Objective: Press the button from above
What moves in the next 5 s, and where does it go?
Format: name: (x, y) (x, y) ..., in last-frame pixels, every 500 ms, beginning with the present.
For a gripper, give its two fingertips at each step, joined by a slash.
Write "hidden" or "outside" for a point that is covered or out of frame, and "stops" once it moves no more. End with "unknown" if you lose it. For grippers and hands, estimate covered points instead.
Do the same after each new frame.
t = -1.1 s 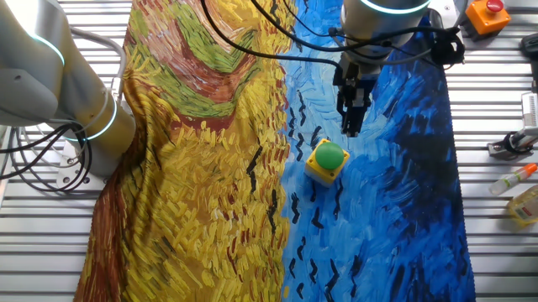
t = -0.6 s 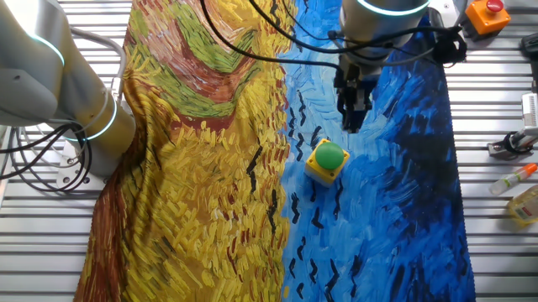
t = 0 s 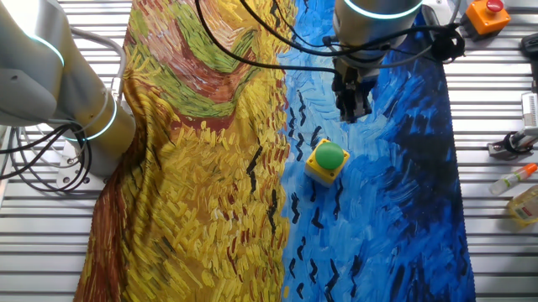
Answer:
gripper: (340, 99)/(346, 119) (343, 109)/(343, 110) (343, 109)/(343, 109) (344, 107)/(344, 107) (344, 110)/(344, 110) (340, 122)/(340, 122) (333, 130)/(333, 130) (329, 136)/(329, 136) (329, 136)/(329, 136) (330, 138)/(330, 138) (325, 142)/(325, 142)

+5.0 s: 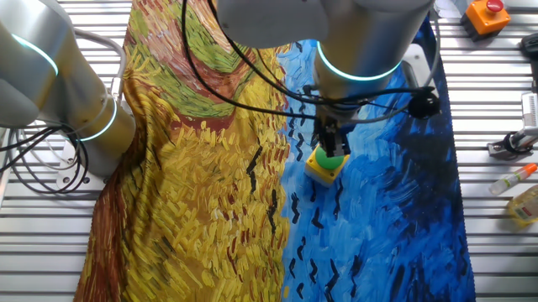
gripper: (324, 143)/(324, 143) (321, 145)/(321, 145) (317, 147)/(317, 147) (333, 151)/(333, 151) (331, 149)/(331, 149) (331, 150)/(331, 150) (330, 150)/(330, 150) (329, 150)/(329, 150) (330, 150)/(330, 150) (333, 147)/(333, 147) (338, 141)/(338, 141)

